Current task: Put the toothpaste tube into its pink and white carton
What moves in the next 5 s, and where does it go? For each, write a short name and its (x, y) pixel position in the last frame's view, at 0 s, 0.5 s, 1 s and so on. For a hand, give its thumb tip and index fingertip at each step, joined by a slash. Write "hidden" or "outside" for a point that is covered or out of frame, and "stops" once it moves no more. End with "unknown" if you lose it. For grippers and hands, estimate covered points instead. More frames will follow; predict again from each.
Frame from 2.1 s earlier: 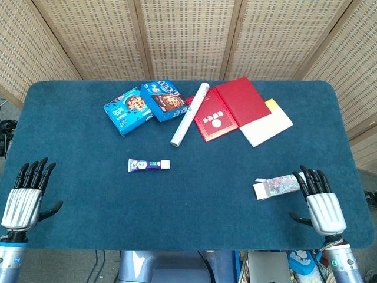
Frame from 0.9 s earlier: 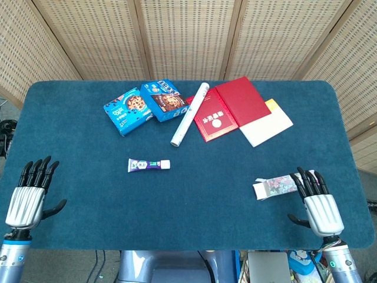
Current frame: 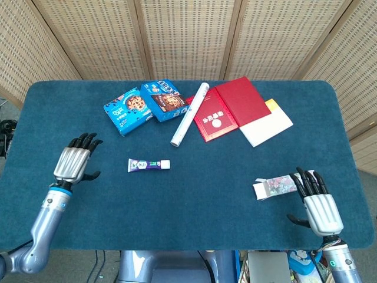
purple toothpaste tube: (149, 165) (149, 165) (149, 165) (149, 165) (149, 165) (149, 165) (146, 158) (142, 154) stops
left robot hand: (100, 172)/(103, 141) (118, 170)/(120, 147) (130, 172)/(131, 151) (135, 173)/(138, 153) (139, 174)/(142, 155) (139, 174)/(142, 158) (137, 168)/(140, 152) (134, 163)/(138, 147) (134, 163)/(138, 148) (131, 162)/(134, 147) (131, 162)/(134, 147)
right robot hand: (287, 215)/(290, 175) (289, 214)/(293, 173) (291, 213)/(297, 171) (291, 212)/(298, 171) (293, 212)/(300, 170) (295, 211)/(303, 169) (295, 210)/(303, 169) (293, 211)/(301, 169) (288, 208)/(291, 167) (284, 200)/(277, 159) (289, 199)/(279, 160)

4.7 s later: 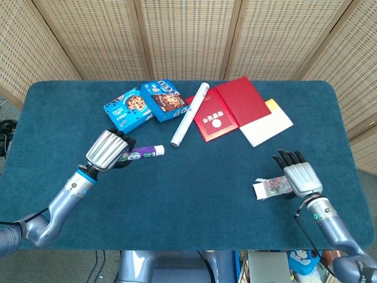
purple toothpaste tube: (140, 153) (141, 154) (141, 156) (141, 156) (145, 157) (155, 161) (173, 172) (183, 178) (182, 178) (185, 180) (187, 179)
pink and white floral carton: (286, 185) (286, 185) (286, 185) (285, 187) (275, 185) (261, 183) (243, 182) (233, 181) (230, 181) (229, 183) (225, 183)
left robot hand: (130, 162)/(133, 146) (131, 163)/(134, 147) (131, 164)/(134, 148) (132, 163)/(135, 148) (135, 164)/(137, 149) (145, 169)/(147, 154) (163, 179)/(165, 164) (171, 185)/(174, 170) (170, 185)/(173, 170) (174, 187)/(177, 173) (177, 186)/(179, 172)
right robot hand: (285, 196)/(273, 156) (292, 200)/(283, 163) (292, 201)/(287, 168) (285, 199)/(283, 175) (272, 195)/(273, 173) (257, 193)/(259, 170) (240, 193)/(242, 169) (230, 192)/(232, 167) (228, 191)/(230, 167) (226, 193)/(227, 168) (221, 193)/(224, 169)

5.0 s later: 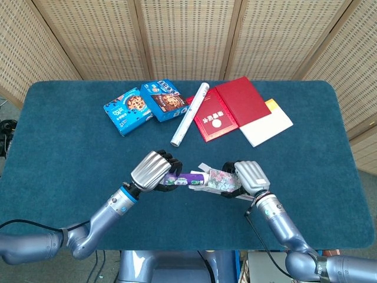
purple toothpaste tube: (187, 179) (189, 179) (193, 180) (197, 182) (198, 182) (199, 180) (211, 174) hidden hidden hidden hidden
pink and white floral carton: (225, 183) (222, 185) (217, 187) (214, 189) (213, 189) (213, 186) (219, 179) (237, 172) (257, 177) (272, 183) (277, 188)
left robot hand: (177, 186)/(179, 172) (179, 186)/(182, 172) (183, 185)/(185, 172) (189, 188)/(190, 173) (189, 188)/(192, 173) (189, 185)/(193, 169) (186, 175)/(194, 156) (174, 170)/(182, 150) (147, 167)/(153, 147) (113, 169)/(118, 148) (97, 171)/(102, 150)
right robot hand: (221, 193)/(224, 169) (217, 195)/(219, 170) (213, 198)/(215, 171) (210, 200)/(212, 173) (208, 200)/(210, 174) (208, 196)/(211, 170) (213, 188)/(217, 163) (231, 180)/(238, 156) (250, 185)/(257, 161) (267, 192)/(271, 169) (274, 198)/(276, 171)

